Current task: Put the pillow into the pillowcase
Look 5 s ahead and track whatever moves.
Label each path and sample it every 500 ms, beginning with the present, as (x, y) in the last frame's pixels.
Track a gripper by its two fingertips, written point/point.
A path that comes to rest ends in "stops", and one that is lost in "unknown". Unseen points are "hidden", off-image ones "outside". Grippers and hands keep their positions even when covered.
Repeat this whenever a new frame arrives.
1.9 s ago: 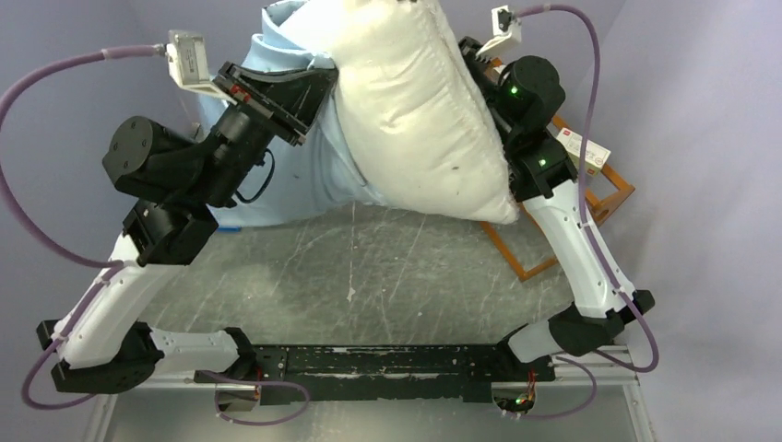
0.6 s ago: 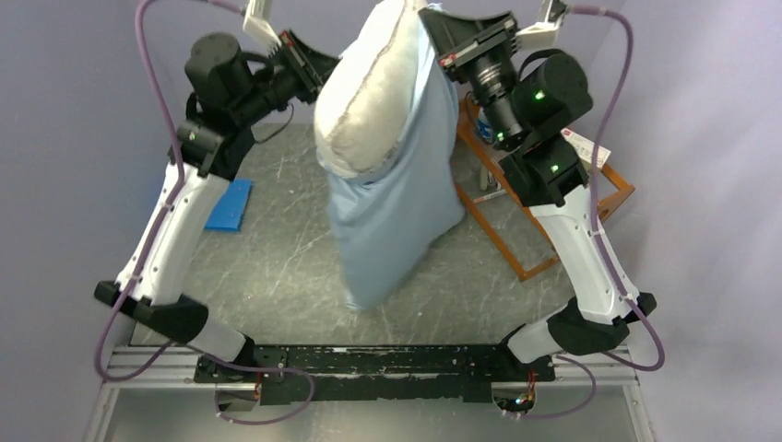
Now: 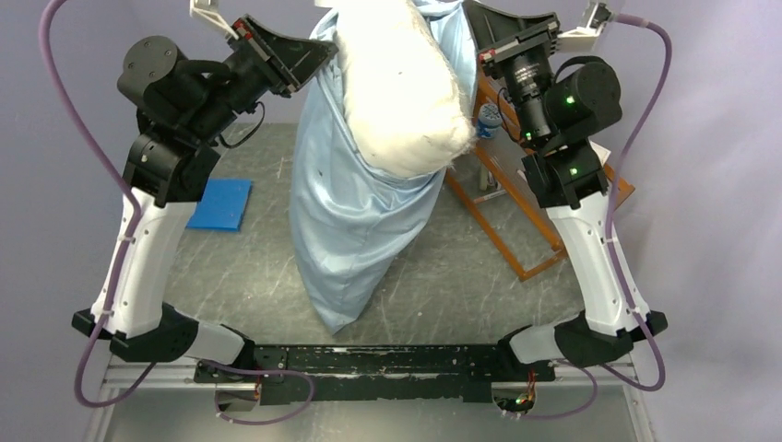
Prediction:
white pillow: (386, 132) (413, 140) (370, 120) (293, 112) (236, 89) (297, 169) (313, 198) (315, 208) stops
light blue pillowcase: (369, 173) (408, 177) (373, 157) (320, 148) (240, 121) (271, 171) (292, 191) (305, 199) stops
robot's left gripper: (335, 45)/(335, 45) (382, 105)/(382, 105) (323, 28)/(323, 27) (287, 2)/(287, 1) outside (364, 123)/(364, 123) (392, 170)/(404, 171) (339, 159)/(367, 163) (298, 187)/(331, 191) (285, 187)/(319, 184) (284, 190)/(318, 186)
robot's right gripper: (469, 2)/(469, 2) (470, 4)/(470, 4) (457, 9)/(457, 9) (386, 1)/(386, 1) (297, 72)/(297, 72) (376, 159)/(376, 159) (416, 213)/(429, 217) (395, 238)/(412, 244) (384, 253)/(395, 263) (367, 252)/(377, 262) (367, 259)/(367, 259)

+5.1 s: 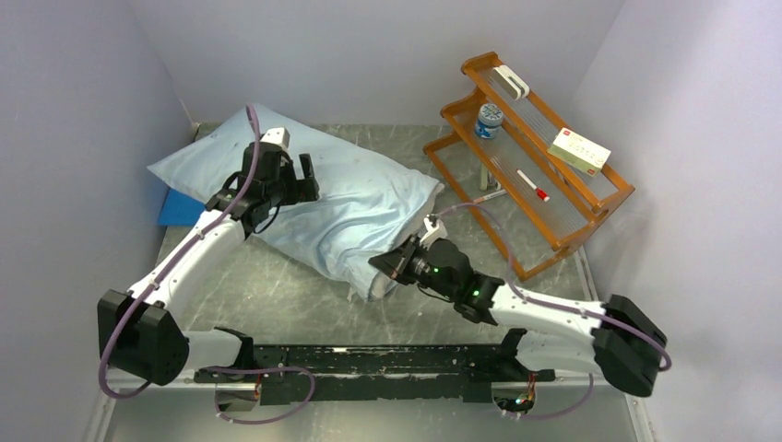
light blue pillowcase: (305, 198) (316, 206) (319, 211) stops
robot's left gripper: (283, 190)/(317, 186) (268, 183)/(303, 176) (287, 156)/(320, 150) (291, 173)/(317, 163) stops
robot's right gripper: (371, 260)/(371, 260) (408, 277)/(408, 277) (407, 299)/(423, 298) (416, 219)/(442, 231) (415, 189)/(431, 205) (409, 177)/(422, 192) (412, 183)/(413, 189) (410, 183)/(415, 194) (399, 165)/(397, 176) (449, 161)/(447, 158) (445, 176)/(457, 185)

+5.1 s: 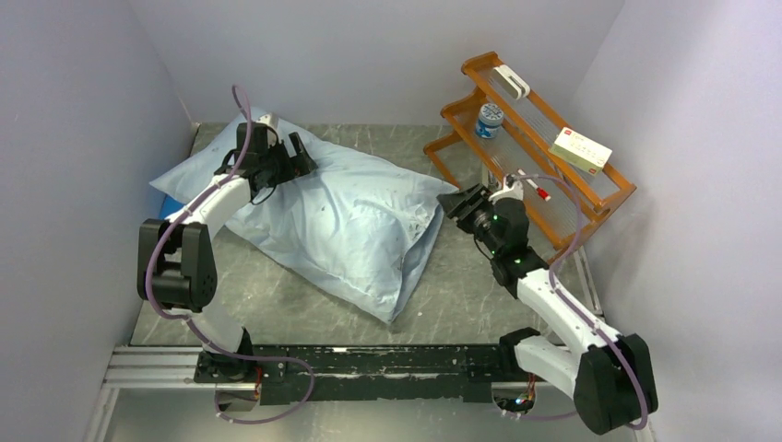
light blue pillowcase: (320, 211) (322, 211) (323, 212) (327, 216) (327, 216) (327, 216) (330, 217) stops
robot's left gripper: (288, 176)/(315, 167) (287, 176)/(315, 167) (288, 178)/(315, 169) (306, 185)/(335, 183) (296, 187)/(326, 185) (287, 170)/(319, 167) (270, 163)/(302, 155) (232, 167)/(262, 153) (221, 158)/(253, 144) (282, 144)/(316, 147) (293, 174)/(320, 192)
robot's right gripper: (440, 195)/(451, 204) (429, 233)/(448, 242) (449, 236)/(449, 236) (437, 215)/(459, 227) (410, 238)/(427, 247) (422, 227)/(422, 227) (442, 280)/(442, 280) (432, 264)/(446, 273) (416, 243)/(443, 250) (422, 206)/(455, 206) (449, 199)/(485, 199)

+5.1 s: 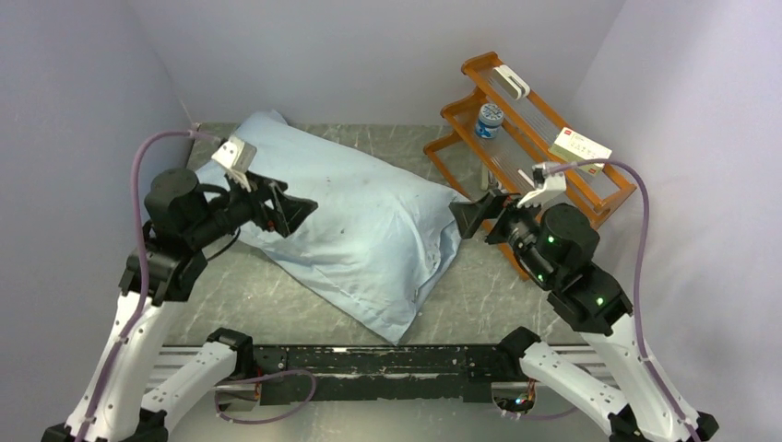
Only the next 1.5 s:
robot's left gripper: (288, 184)/(316, 202) (275, 196)/(306, 212) stops
robot's right gripper: (452, 202)/(487, 201) (455, 216)/(486, 214) (457, 217)/(488, 215) (462, 218)/(493, 215)

